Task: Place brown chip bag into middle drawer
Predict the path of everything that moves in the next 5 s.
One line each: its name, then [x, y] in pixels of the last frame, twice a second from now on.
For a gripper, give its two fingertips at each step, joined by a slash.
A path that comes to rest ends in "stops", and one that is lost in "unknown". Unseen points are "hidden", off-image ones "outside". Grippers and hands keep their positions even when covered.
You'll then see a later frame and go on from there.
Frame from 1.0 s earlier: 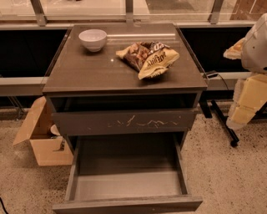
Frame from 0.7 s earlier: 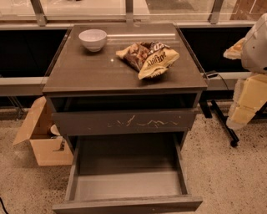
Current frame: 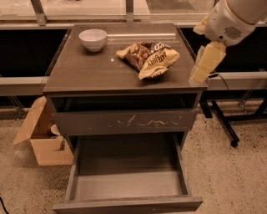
brown chip bag: [149, 59] [149, 59] [149, 59] [148, 58] [146, 58] [145, 57] [143, 52] [142, 44] [143, 43] [135, 56] [136, 83]
robot gripper with yellow fingers: [193, 83]/[194, 30] [173, 66]/[179, 19] [165, 65]/[172, 23] [154, 63]/[163, 29] [149, 63]/[156, 38] [144, 63]/[148, 47] [143, 54]/[145, 44] [143, 40]/[145, 34] [144, 37]/[146, 32] [142, 50]/[143, 44] [144, 76]/[144, 69]

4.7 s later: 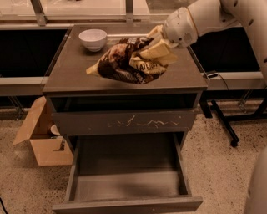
brown chip bag: [133, 61] [137, 94] [137, 108] [139, 122] [146, 148] [148, 158] [150, 160] [151, 159] [150, 159] [150, 161] [151, 165]
robot gripper with yellow fingers: [141, 55]/[141, 48] [146, 87]/[145, 80] [146, 102]/[144, 94] [145, 116]/[144, 108] [148, 142]/[147, 134] [149, 152]/[148, 145] [151, 155]/[151, 148] [153, 155]/[153, 149] [153, 157]/[153, 150] [153, 158]/[154, 152] [155, 167]/[155, 148]

